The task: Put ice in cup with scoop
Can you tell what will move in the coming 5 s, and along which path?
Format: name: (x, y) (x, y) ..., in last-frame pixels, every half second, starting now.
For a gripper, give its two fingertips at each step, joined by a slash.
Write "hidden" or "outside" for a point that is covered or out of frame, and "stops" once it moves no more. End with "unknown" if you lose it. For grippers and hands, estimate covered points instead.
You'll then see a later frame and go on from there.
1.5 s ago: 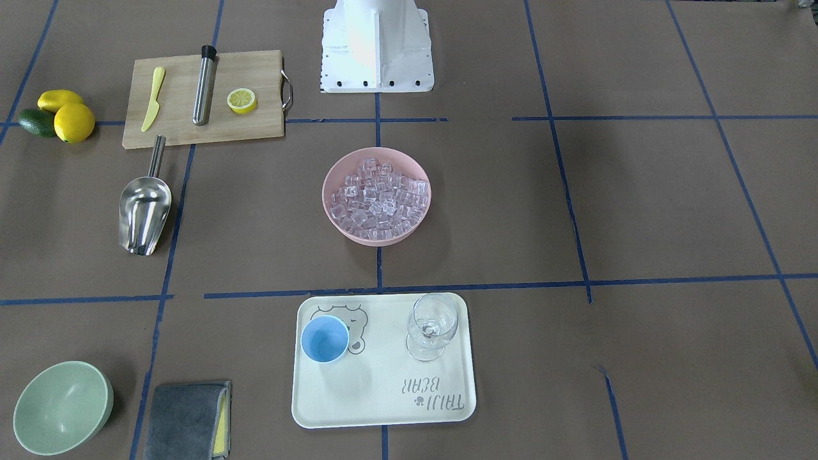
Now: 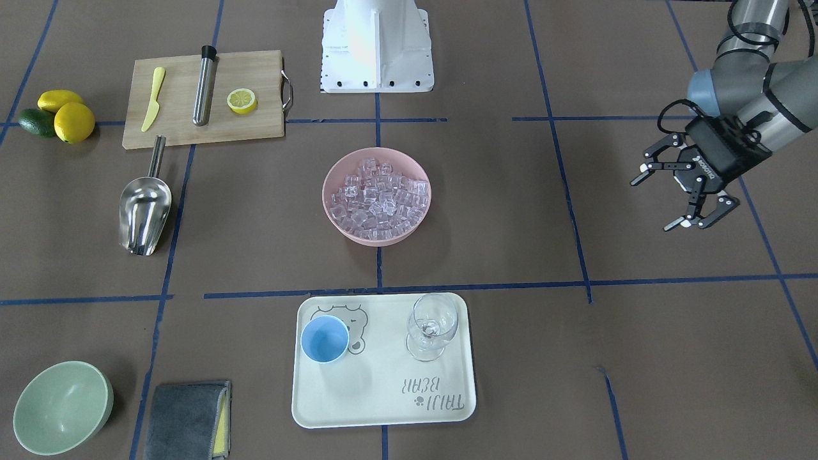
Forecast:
metal scoop: (146, 206) (146, 206) (146, 206) (146, 206) (146, 206) (146, 206) (146, 206) (146, 206) (150, 204) (157, 202) (178, 194)
robot's left gripper: (662, 232)/(630, 191) (554, 228)/(537, 186) (480, 222)/(471, 184) (433, 217)/(424, 181) (421, 221)/(412, 184) stops
robot's right gripper: outside (46, 191)/outside (75, 179)/(22, 186) (77, 172)/(25, 178) (94, 160)/(44, 164) (131, 147)/(83, 148) (169, 151)/(124, 149) (183, 160)/(141, 159) (174, 161)/(159, 161) (175, 157)/(165, 157) (181, 148)/(170, 150)

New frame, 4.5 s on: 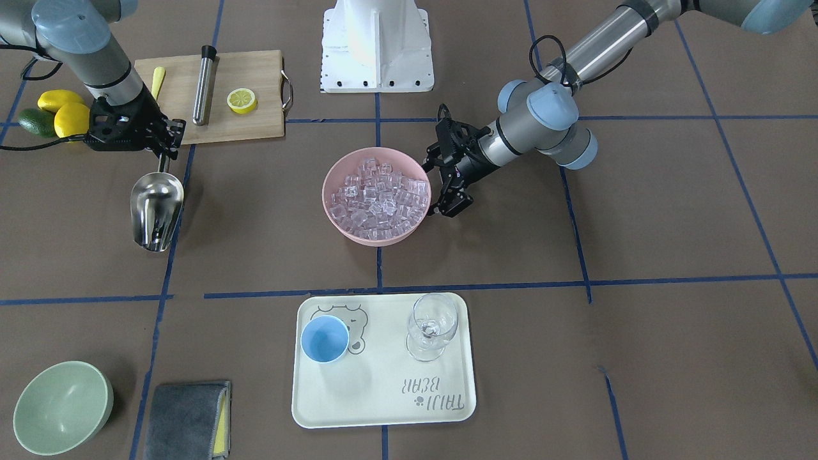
metal scoop: (157, 202) (178, 194) (207, 183) (248, 166) (279, 152) (310, 147) (327, 148) (341, 146) (350, 145) (359, 156) (369, 171)
robot's right gripper: (176, 157)/(165, 157) (181, 148)/(170, 151) (171, 154)/(161, 161) (204, 128)/(194, 135) (233, 94)/(223, 101) (268, 97)/(259, 103) (294, 103)/(285, 109) (305, 96)/(297, 102) (313, 94)/(305, 100) (324, 109)/(316, 116) (336, 128)/(329, 134)

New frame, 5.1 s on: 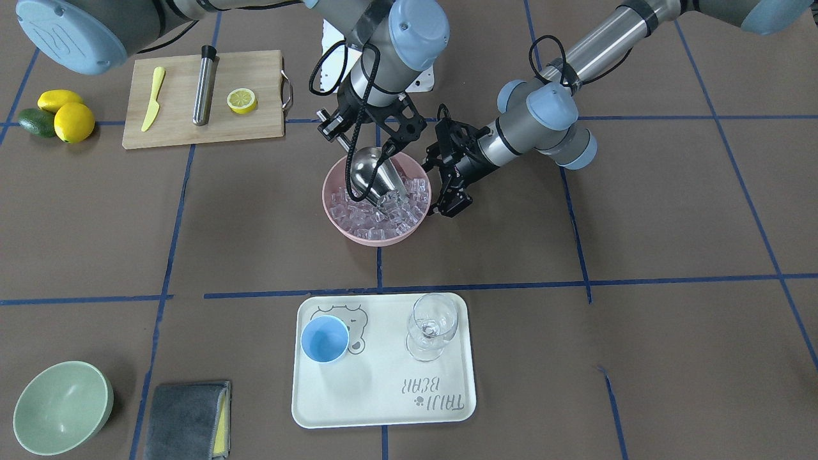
metal scoop: (371, 172) (368, 178) (366, 183) (359, 182) (355, 177) (351, 170) (327, 208) (303, 246) (290, 276) (280, 289) (271, 290)
a few clear ice cubes: (391, 202) (391, 204) (390, 207) (384, 206) (378, 201) (374, 194) (345, 230) (316, 265) (299, 291) (286, 301) (278, 302)
robot's right gripper: (337, 130)/(329, 137) (337, 140)/(330, 147) (328, 143)/(320, 149) (320, 149)/(312, 155) (315, 144)/(307, 150) (315, 135)/(306, 141) (298, 150)/(287, 155) (272, 190)/(260, 195) (260, 224)/(248, 230) (245, 224)/(233, 231) (235, 224)/(222, 230)

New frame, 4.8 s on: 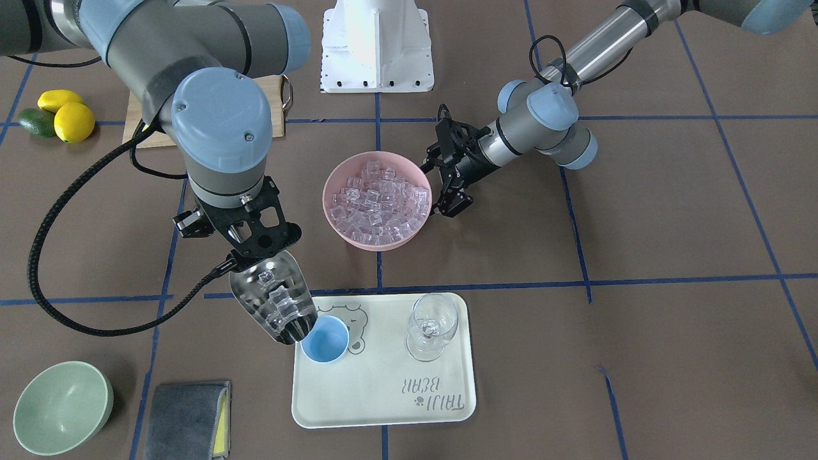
metal scoop: (271, 290) (271, 290) (270, 290) (270, 290) (271, 288) (272, 285) (272, 283) (273, 283) (274, 283) (258, 281) (211, 257)
a few clear ice cubes: (277, 302) (278, 302) (278, 303) (279, 304) (288, 311) (297, 317) (308, 325) (325, 337) (331, 341) stops
robot's right gripper: (237, 222)/(225, 229) (239, 229)/(227, 235) (236, 227)/(224, 234) (229, 219)/(216, 227) (228, 212)/(216, 220) (227, 213)/(215, 221) (225, 216)/(213, 225) (225, 216)/(213, 225) (226, 216)/(214, 225) (226, 214)/(213, 222) (202, 188)/(188, 192)

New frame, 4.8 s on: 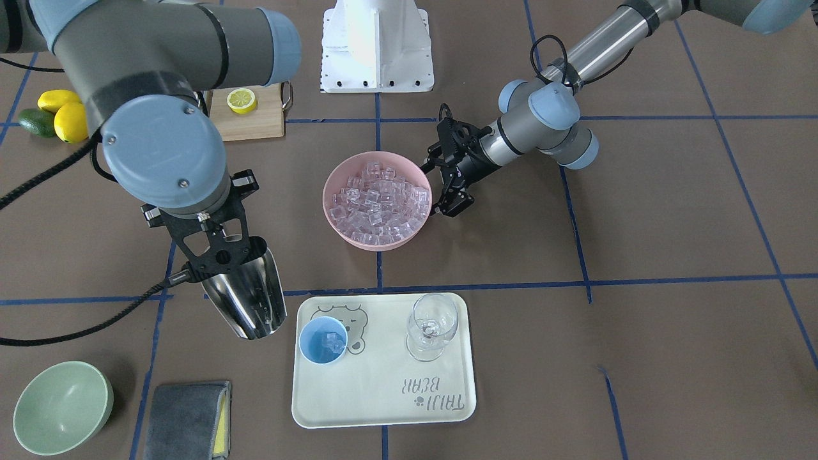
metal scoop: (240, 279) (173, 228) (160, 219) (154, 214) (149, 210) (154, 211) (158, 212) (160, 212) (158, 214) stops
robot's right gripper: (219, 205)/(205, 210) (174, 159)/(159, 162) (151, 140)/(137, 142) (154, 148)/(143, 148) (170, 159)/(159, 159) (174, 163)/(164, 162) (177, 162)/(167, 162) (178, 162)/(168, 162) (176, 165)/(165, 164) (175, 168)/(163, 167) (197, 173)/(154, 173)

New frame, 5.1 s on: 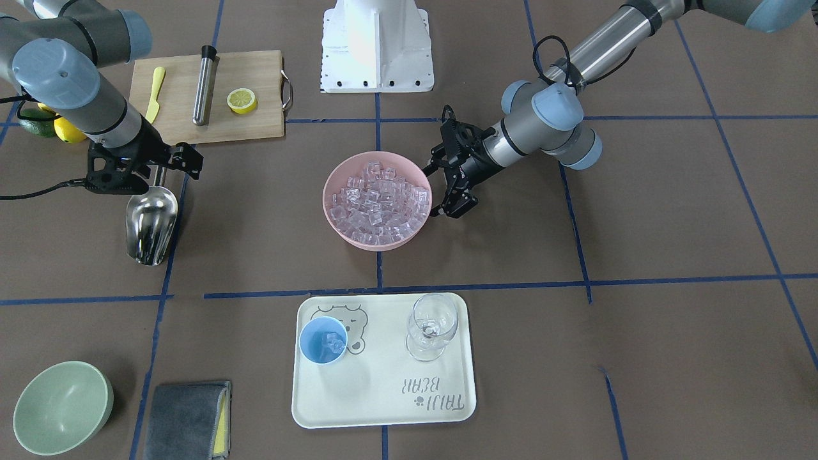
robot's left gripper: (426, 223)/(417, 186) (441, 235)/(428, 197) (508, 267)/(486, 230) (620, 303)/(588, 264) (805, 291)/(750, 254) outside outside outside outside stops
robot's right gripper: (197, 175)/(152, 175) (141, 197)/(90, 204) (24, 200)/outside outside outside stops

